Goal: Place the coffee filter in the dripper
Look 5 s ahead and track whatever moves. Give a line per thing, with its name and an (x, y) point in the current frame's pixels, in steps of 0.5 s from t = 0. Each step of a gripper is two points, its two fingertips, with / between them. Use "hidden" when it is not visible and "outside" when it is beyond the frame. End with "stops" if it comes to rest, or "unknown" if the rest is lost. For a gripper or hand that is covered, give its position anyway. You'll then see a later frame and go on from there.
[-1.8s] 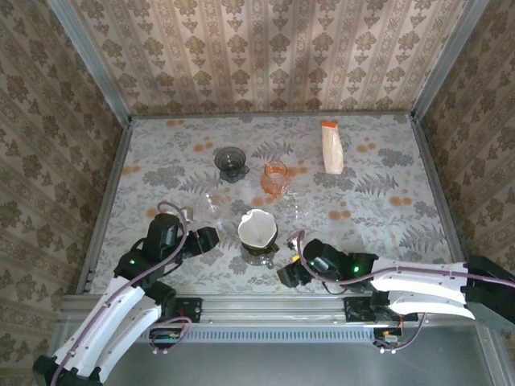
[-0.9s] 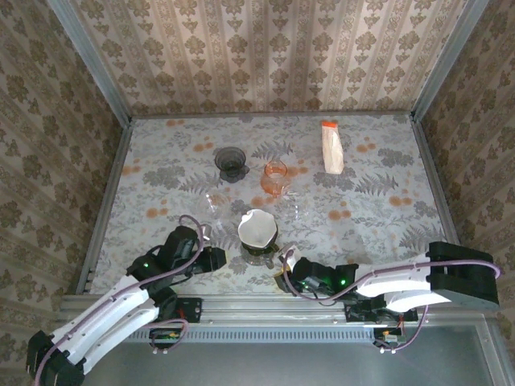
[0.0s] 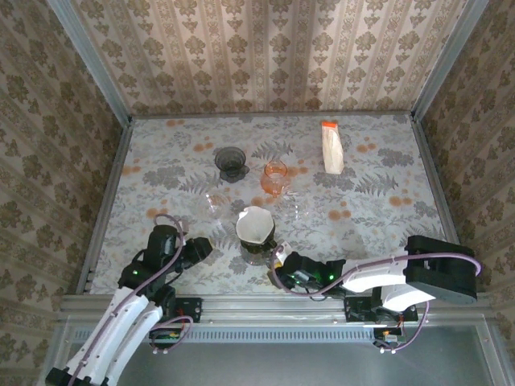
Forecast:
smoky grey glass carafe: (257, 250) (254, 247) (253, 245) (253, 241) (253, 232) (253, 223) (245, 210) stops
dark green dripper with white liner: (256, 229) (253, 226) (252, 223) (251, 219) (252, 209) (252, 200) (243, 187) stops
robot's left gripper: (205, 248)/(211, 245) (210, 248)/(214, 244) (226, 256)/(229, 255) (241, 249)/(242, 249) (245, 239)/(245, 239) (245, 234)/(245, 234) (236, 234)/(236, 233) (225, 238)/(231, 235) (213, 230)/(229, 222) (215, 222)/(227, 218) (213, 226)/(225, 220)
robot's right gripper: (269, 272)/(276, 266) (268, 267)/(274, 261) (266, 261)/(272, 256) (266, 259)/(273, 254) (263, 249)/(270, 245) (260, 237)/(267, 234) (252, 226)/(258, 223) (249, 231)/(262, 224) (269, 226)/(288, 219) (296, 207)/(315, 206) (299, 210)/(308, 209)

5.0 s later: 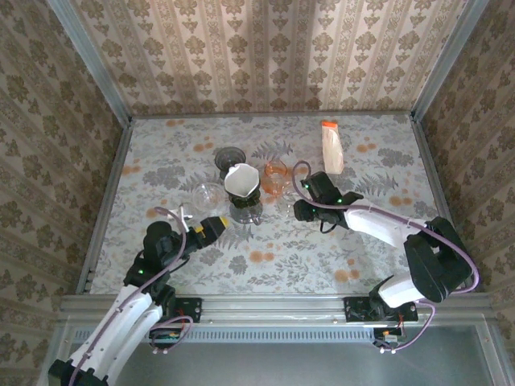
clear glass carafe: (289, 205) (286, 221) (283, 237) (282, 244) stops
clear ribbed dripper: (209, 199) (209, 199) (209, 199) (209, 199) (209, 199) (209, 199) (209, 199) (209, 201) (208, 205) (234, 212) (260, 219)
robot's left gripper: (214, 227)/(226, 220) (207, 224)/(219, 218) (199, 229)/(212, 221) (194, 230)/(203, 223) (193, 217)/(199, 210) (192, 210)/(198, 203) (193, 204)/(197, 201) (194, 202)/(194, 201) (191, 209)/(191, 209) (186, 213)/(187, 213) (237, 213)/(238, 213)
robot's right gripper: (298, 210)/(309, 208) (302, 219)/(305, 218) (294, 252)/(298, 250) (285, 258)/(292, 253) (281, 252)/(298, 242) (287, 248)/(305, 239) (289, 248)/(308, 238) (292, 247)/(311, 238) (295, 244)/(314, 235) (299, 238)/(319, 230) (320, 226)/(342, 222)

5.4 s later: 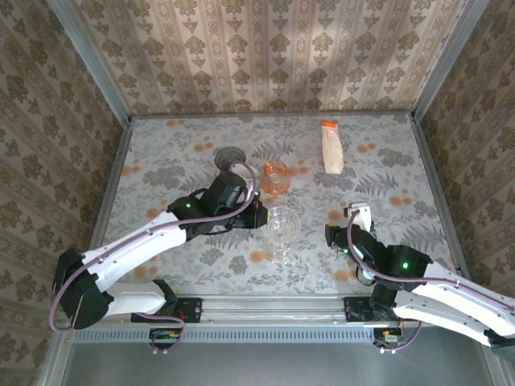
robot's left gripper: (267, 217)/(267, 217) (269, 215)/(269, 215) (266, 221)/(266, 221) (257, 221)/(273, 221) (228, 190)/(251, 188) (208, 192)/(227, 186) (208, 195)/(228, 192) (204, 197)/(224, 193) stops
robot's right gripper: (332, 224)/(354, 221) (333, 224)/(355, 222) (333, 224)/(355, 222) (333, 224)/(355, 222) (328, 217)/(349, 215) (339, 160)/(351, 163) (326, 143)/(333, 144) (331, 139)/(336, 140) stops

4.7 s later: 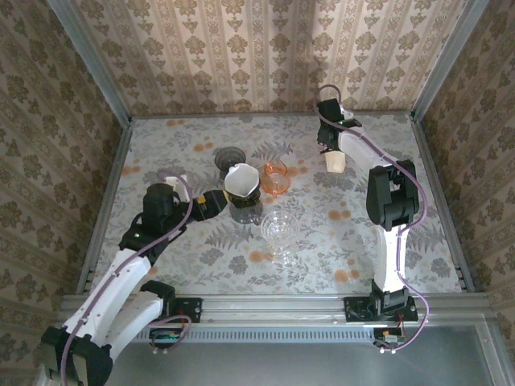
white paper coffee filter: hidden hidden hidden (333, 150) (314, 192) (293, 230) (286, 228) (281, 228) stops
robot's left gripper: (206, 199)/(225, 195) (207, 199)/(226, 194) (206, 199)/(225, 194) (203, 198)/(222, 192) (198, 194)/(219, 190) (198, 193)/(218, 189) (198, 197)/(218, 194) (200, 199)/(219, 195) (201, 199)/(220, 196) (219, 202)/(231, 201) (244, 214)/(258, 218)
robot's right gripper: (331, 139)/(336, 141) (334, 140)/(334, 140) (338, 140)/(338, 140) (352, 155)/(352, 155) (319, 185)/(319, 185) (295, 219)/(295, 218) (279, 225)/(280, 225) (277, 231)/(277, 231) (276, 233)/(277, 233) stops

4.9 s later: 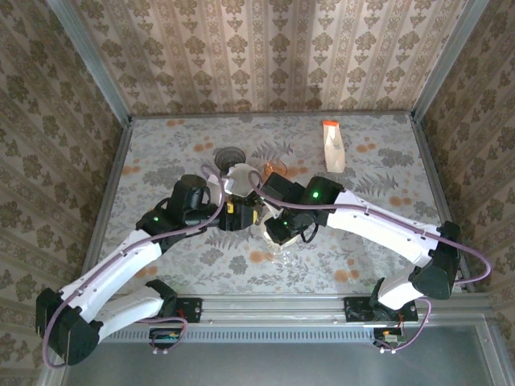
robot's left gripper: (243, 212)/(256, 215) (248, 217)/(262, 222) (250, 220)/(263, 224) (250, 223)/(263, 226) (249, 224)/(262, 227) (249, 224)/(262, 228) (248, 222)/(264, 227) (250, 228)/(265, 234) (249, 232)/(264, 237) (249, 231)/(264, 237) (246, 224)/(262, 230)
robot's right gripper: (275, 235)/(278, 232) (273, 234)/(277, 232) (273, 235)/(279, 231) (275, 228)/(289, 221) (286, 226)/(304, 219) (287, 224)/(304, 217) (285, 234)/(304, 224) (284, 235)/(303, 225) (283, 228)/(302, 219) (281, 229)/(299, 221) (278, 229)/(297, 221)

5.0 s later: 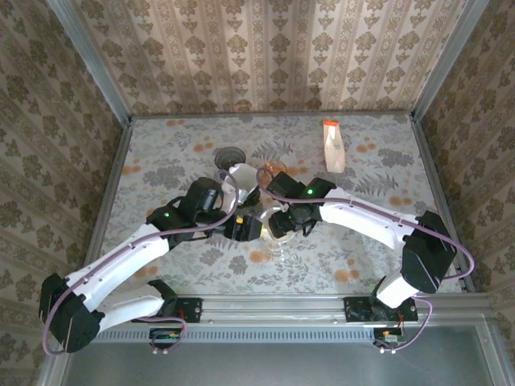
robot's left gripper: (245, 224)/(262, 229) (247, 217)/(263, 220) (250, 220)/(261, 222) (251, 221)/(262, 223) (251, 223)/(261, 225) (251, 223)/(261, 225) (248, 222)/(262, 224) (239, 210)/(256, 213) (222, 221)/(240, 222) (237, 250)/(244, 251) (251, 247)/(253, 247)
robot's right gripper: (278, 229)/(297, 221) (278, 230)/(297, 222) (278, 228)/(297, 220) (282, 218)/(302, 210) (293, 216)/(303, 212) (293, 216)/(303, 213) (290, 216)/(309, 209) (295, 212)/(315, 205) (315, 229)/(335, 224) (320, 236)/(340, 233) (325, 232)/(345, 229)

